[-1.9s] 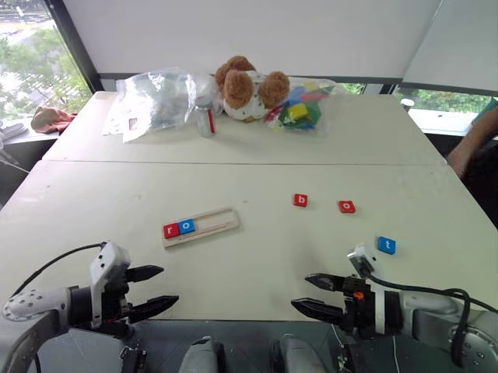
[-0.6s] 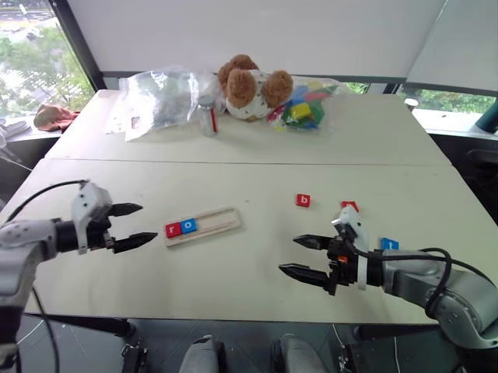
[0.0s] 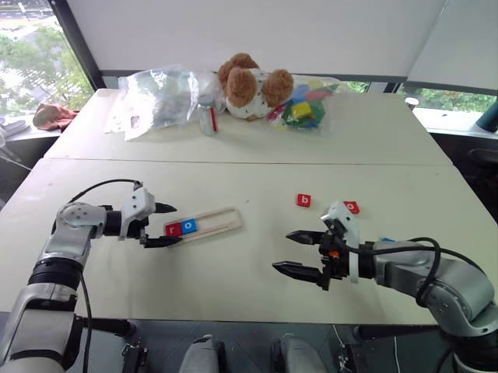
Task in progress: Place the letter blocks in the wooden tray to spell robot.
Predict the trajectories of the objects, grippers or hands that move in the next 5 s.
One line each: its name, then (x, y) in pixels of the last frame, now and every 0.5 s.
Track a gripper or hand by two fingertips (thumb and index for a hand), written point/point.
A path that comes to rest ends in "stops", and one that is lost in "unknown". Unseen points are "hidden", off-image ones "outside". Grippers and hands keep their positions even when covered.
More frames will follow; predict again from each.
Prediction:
wooden tray: (203, 227) (203, 229) (203, 229) (215, 231) (242, 235) (249, 238) (256, 241) stops
red letter r block: (173, 229) (173, 233) (174, 235) (185, 234) (210, 231) (219, 233) (227, 235) stops
blue letter o block: (188, 226) (188, 229) (189, 230) (200, 230) (226, 231) (234, 234) (243, 236) stops
red letter b block: (303, 200) (303, 200) (304, 200) (304, 200) (304, 200) (301, 200) (298, 199) (301, 199) (308, 198) (316, 210) (323, 229)
red letter o block: (351, 207) (351, 207) (351, 207) (351, 207) (351, 207) hidden hidden hidden hidden (341, 203) (342, 203)
blue letter t block: (391, 246) (391, 246) (391, 246) (391, 246) hidden hidden hidden hidden hidden (381, 240) (383, 241)
left gripper: (177, 210)/(183, 239) (180, 214)/(186, 242) (178, 220)/(184, 248) (187, 223)/(191, 251) (215, 220)/(212, 249) (217, 217)/(213, 247) (218, 214)/(215, 245) (210, 209)/(210, 242) (211, 210)/(214, 245) (219, 213)/(223, 249) (228, 213)/(230, 249)
right gripper: (285, 235)/(272, 264) (286, 235)/(272, 264) (284, 236)/(270, 264) (298, 227)/(280, 249) (337, 204)/(310, 214) (326, 199)/(297, 208) (315, 193)/(284, 201) (314, 194)/(287, 201) (317, 196)/(297, 200) (323, 210)/(309, 212) (334, 222)/(304, 226)

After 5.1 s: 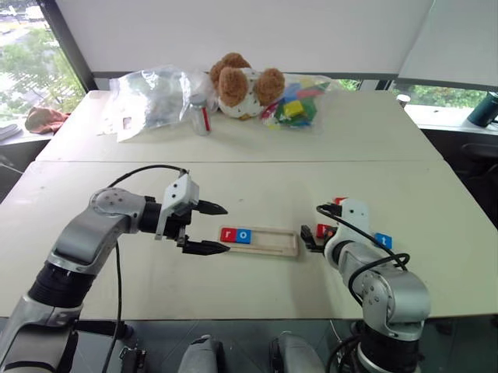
red letter b block: (324, 231) (326, 232) (314, 227) (303, 222) (281, 220) (268, 234) (259, 235) stops
left gripper: (228, 212)/(230, 249) (223, 220)/(224, 256) (211, 219)/(214, 253) (199, 217)/(203, 251) (188, 216)/(194, 249) (195, 218)/(201, 251) (196, 218)/(204, 250) (199, 218)/(207, 249) (202, 218)/(209, 249) (204, 216)/(211, 248) (207, 213)/(215, 245)
right gripper: (336, 222)/(303, 226) (335, 203)/(310, 221) (319, 205)/(302, 223) (303, 208)/(295, 225) (279, 211)/(276, 228) (265, 225)/(264, 242) (257, 226)/(255, 244) (253, 221)/(250, 249) (254, 218)/(250, 250) (253, 224)/(248, 256) (265, 215)/(253, 244)
human hand: outside outside outside outside (465, 180)/(454, 183) (462, 183)/(453, 185) (464, 187)/(456, 188) (471, 190)/(463, 191) (474, 191)/(466, 193) (476, 192)/(469, 195) (478, 192)/(474, 200)

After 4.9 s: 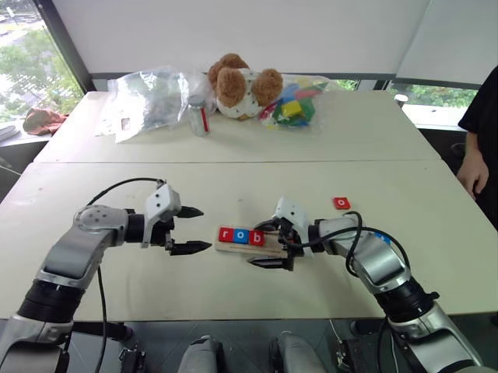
red letter o block: (341, 203) hidden (338, 202) (339, 203) (336, 221) (334, 233) (333, 234) (329, 233) (308, 227) (288, 233) (277, 237)
left gripper: (205, 214)/(212, 245) (218, 212)/(223, 247) (237, 209)/(243, 243) (236, 212)/(242, 247) (240, 211)/(245, 246) (242, 212)/(246, 246) (236, 214)/(239, 249) (228, 218)/(232, 254) (218, 217)/(223, 251) (213, 217)/(218, 250) (213, 217)/(219, 249)
right gripper: (254, 228)/(247, 260) (309, 162)/(280, 180) (354, 193)/(322, 195) (348, 198)/(329, 199) (344, 219)/(329, 219) (343, 228)/(325, 234) (338, 224)/(327, 244) (329, 218)/(326, 246) (306, 217)/(303, 237) (285, 224)/(282, 242) (274, 228)/(271, 245)

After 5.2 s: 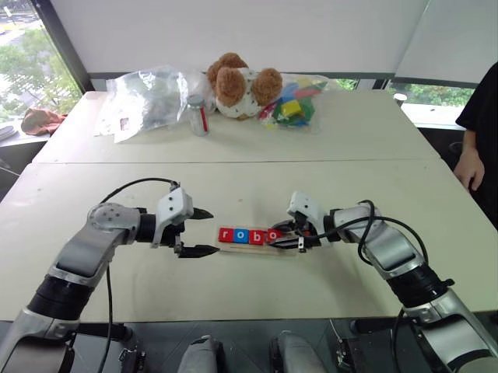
red letter o block: (275, 235) (273, 238) (272, 239) (272, 236) (270, 236) (266, 237) stops
blue letter t block: hidden hidden hidden hidden (381, 241) hidden (381, 240) (379, 239) (374, 237) (349, 231) (325, 234)
left gripper: (214, 217)/(220, 249) (216, 216)/(222, 248) (217, 215)/(223, 247) (217, 212)/(223, 244) (218, 213)/(224, 244) (221, 210)/(227, 243) (242, 209)/(245, 245) (255, 214)/(259, 251) (251, 214)/(256, 249) (247, 213)/(251, 249) (241, 211)/(246, 245)
right gripper: (272, 227)/(268, 244) (273, 221)/(270, 248) (274, 215)/(273, 250) (276, 209)/(274, 243) (288, 204)/(283, 238) (294, 202)/(284, 230) (365, 195)/(336, 203) (396, 231)/(363, 232) (388, 234)/(358, 235) (357, 230)/(342, 230) (331, 229)/(315, 235)

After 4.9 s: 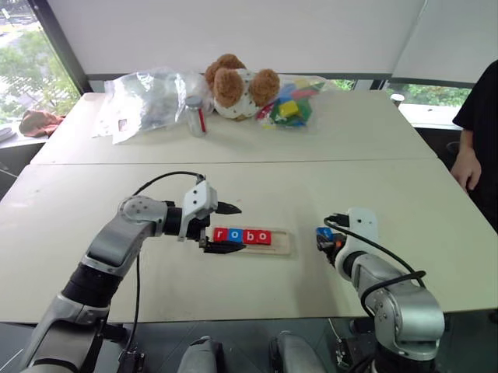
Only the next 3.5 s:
blue letter t block: (324, 234) (327, 235) (327, 235) (327, 234) (314, 234) (294, 236) (283, 236) (279, 238)
left gripper: (242, 211)/(247, 246) (238, 211)/(243, 245) (229, 208)/(233, 242) (222, 206)/(227, 241) (218, 206)/(224, 240) stops
right gripper: (332, 233)/(317, 235) (328, 214)/(304, 231) (328, 213)/(322, 242) (325, 224)/(324, 243) (311, 226)/(310, 243) (292, 227)/(290, 244) (280, 226)/(279, 247) (275, 224)/(274, 254)

